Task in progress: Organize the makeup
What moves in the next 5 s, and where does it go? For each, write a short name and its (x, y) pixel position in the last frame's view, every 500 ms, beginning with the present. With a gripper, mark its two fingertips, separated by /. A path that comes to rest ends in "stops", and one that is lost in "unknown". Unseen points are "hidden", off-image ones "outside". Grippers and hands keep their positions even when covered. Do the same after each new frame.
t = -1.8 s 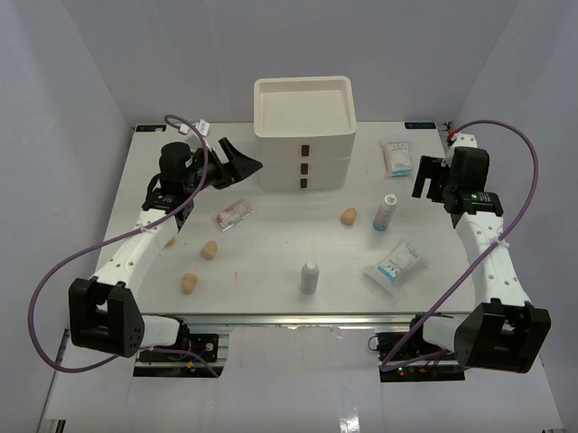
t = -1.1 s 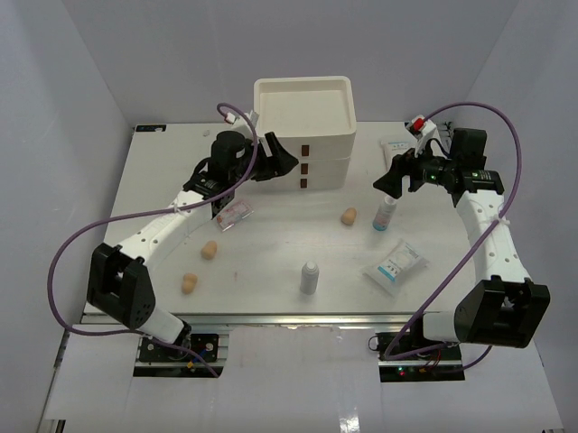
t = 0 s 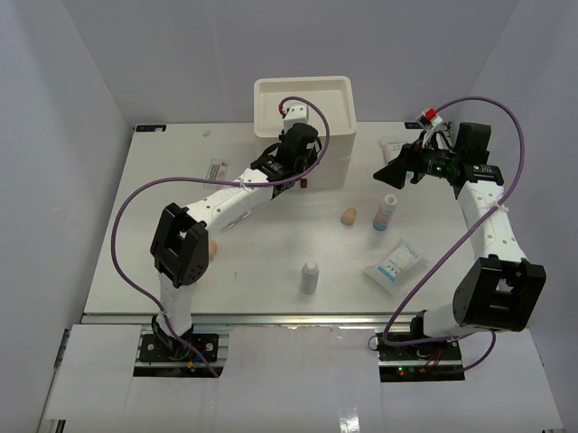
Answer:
white drawer with brown tab: (305, 146) (304, 159) (303, 169) stops
plain white bottle: (309, 278) (309, 278) (309, 278) (309, 278) (309, 278) (309, 278) (309, 278) (310, 279) (311, 280) (308, 224) (315, 176)
robot's left gripper: (303, 151)/(312, 150) (307, 159)/(307, 159) (305, 189)/(305, 189) (299, 194)/(314, 195) (295, 190)/(318, 195) (270, 186)/(296, 190) (237, 175)/(265, 174) (239, 176)/(266, 174) (241, 177)/(268, 174) (242, 176)/(271, 174) (222, 171)/(252, 167)
robot's right gripper: (374, 174)/(388, 164) (375, 177)/(389, 167) (375, 191)/(387, 172) (375, 204)/(385, 180) (374, 216)/(380, 185) (346, 281)/(332, 250) (323, 288)/(313, 260) (310, 299)/(300, 273) (307, 293)/(301, 278) (299, 236)/(295, 220) (308, 179)/(308, 161)

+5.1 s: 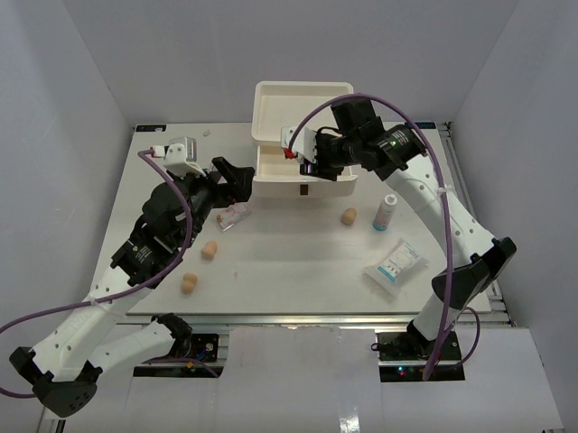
pink and teal bottle: (385, 213) (385, 213) (385, 213) (385, 213) hidden hidden hidden (388, 221) (388, 206) (351, 176) (299, 150)
robot's left gripper: (222, 171)/(252, 167) (223, 172)/(254, 170) (246, 174)/(276, 176) (347, 179)/(368, 193) (385, 213)/(407, 232) (373, 215)/(396, 232) (381, 204)/(398, 215) (388, 207)/(400, 216) (401, 192)/(414, 203) (358, 165)/(373, 169) (289, 152)/(294, 136)
robot's right gripper: (309, 172)/(310, 154) (318, 170)/(320, 151) (310, 162)/(316, 133) (407, 142)/(423, 129) (431, 177)/(447, 168) (432, 176)/(446, 166) (433, 176)/(448, 166) (433, 176)/(448, 166) (434, 176)/(449, 166) (436, 173)/(452, 162) (432, 179)/(447, 169)

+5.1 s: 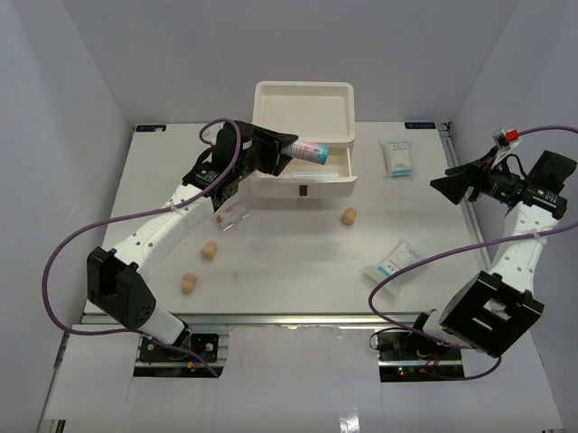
white drawer with brown tab: (303, 170) (303, 170) (303, 170) (303, 170) (300, 166) (299, 163) (299, 163) (299, 163) (299, 163) (299, 163) (298, 151)
pink and teal bottle: (302, 151) (300, 158) (296, 161) (297, 163) (294, 159) (292, 157) (292, 157) (292, 157) (292, 157) (292, 156) hidden
robot's left gripper: (292, 153)/(295, 137) (297, 162)/(298, 136) (296, 153)/(301, 128) (235, 131)/(250, 124) (212, 177)/(228, 170) (223, 160)/(249, 151) (248, 118)/(266, 112) (251, 120)/(265, 117) (244, 119)/(260, 116) (251, 121)/(259, 120) (250, 127)/(257, 127)
robot's right gripper: (431, 180)/(446, 170) (430, 182)/(444, 172) (392, 196)/(401, 176) (320, 231)/(319, 228) (305, 208)/(306, 204) (301, 198)/(303, 189) (301, 198)/(303, 189) (300, 198)/(302, 189) (300, 198)/(301, 189) (300, 197)/(301, 190) (302, 170)/(303, 168)

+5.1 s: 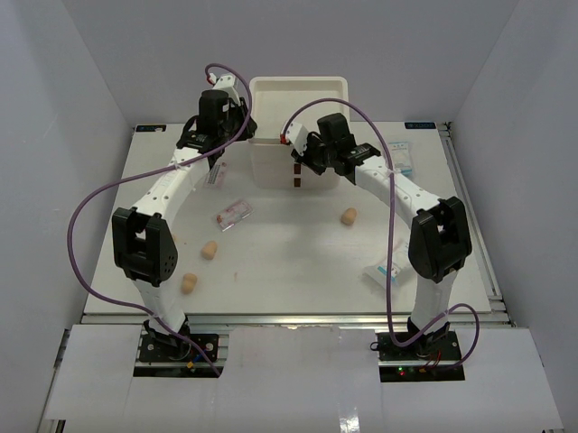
white drawer with brown tab: (297, 167) (297, 167) (298, 167) (298, 167) (298, 167) (298, 167) (299, 172) (300, 182) stops
robot's left gripper: (250, 127)/(257, 127) (249, 128)/(257, 126) (246, 100)/(268, 94) (286, 176)/(305, 175) (290, 176)/(310, 173) (298, 168)/(301, 167) (301, 190)/(303, 190) (298, 203)/(313, 201) (293, 189)/(319, 191) (264, 183)/(292, 187) (246, 191)/(275, 193)
robot's right gripper: (302, 163)/(304, 160) (300, 163)/(304, 156) (324, 160)/(329, 144) (361, 171)/(370, 157) (372, 175)/(382, 162) (376, 179)/(386, 166) (375, 184)/(385, 170) (375, 199)/(382, 180) (377, 240)/(373, 212) (391, 272)/(378, 249) (397, 272)/(384, 253)

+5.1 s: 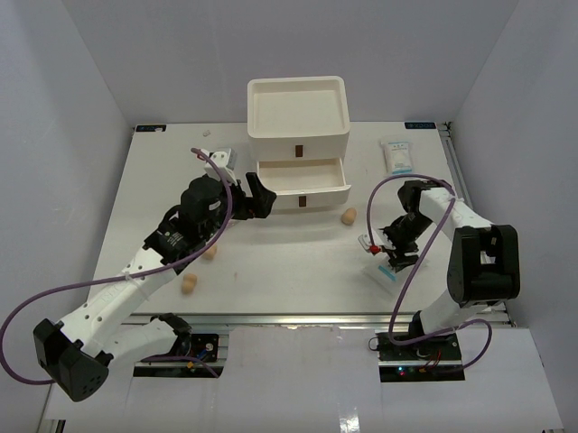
white and blue cotton pad packet: (396, 266) (396, 264) (347, 218) (307, 177) (303, 168) (297, 175) stops
white and blue cotton pad packet: (397, 158) (397, 158) hidden hidden (397, 158) (397, 158) (397, 158) (397, 158) (400, 157) (397, 157) (374, 156)
robot's left gripper: (246, 192)/(274, 194) (243, 194)/(271, 195) (240, 185)/(270, 185) (232, 180)/(262, 179) (227, 179)/(257, 178) (229, 180)/(260, 179) (235, 182)/(265, 181) (239, 184)/(268, 183) (243, 182)/(272, 180) (244, 180)/(273, 179) (237, 175)/(268, 174)
robot's right gripper: (396, 271)/(384, 253) (391, 264)/(390, 263) (346, 227)/(345, 225) (303, 168)/(303, 167) (308, 169)/(310, 157) (324, 155)/(329, 139) (382, 142)/(401, 138) (393, 149)/(413, 149) (399, 158)/(411, 158) (402, 161)/(402, 161) (384, 155)/(385, 155)

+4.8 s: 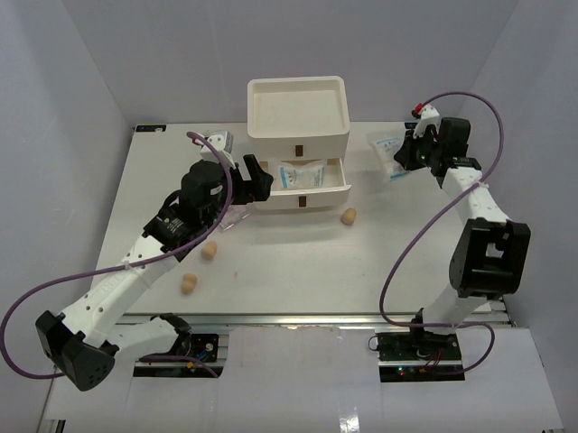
white and blue cotton pad packet: (298, 175) (298, 175) (298, 175) (297, 176) (290, 174) stops
white and blue cotton pad packet: (391, 156) (340, 156) (325, 171) (322, 176) (313, 178) (308, 178) (315, 176) stops
robot's left gripper: (241, 177)/(271, 176) (235, 173)/(266, 173) (227, 174)/(257, 173) (225, 176)/(255, 175) stops
robot's right gripper: (395, 156)/(396, 156) (350, 160)/(351, 160) (334, 161)/(334, 160) (327, 168)/(327, 168) (310, 173)/(310, 172) (308, 175)/(308, 173) (324, 173)/(323, 161) (306, 157)/(306, 156) (298, 170)/(298, 170) (300, 169)/(300, 169) (297, 165)/(298, 165)

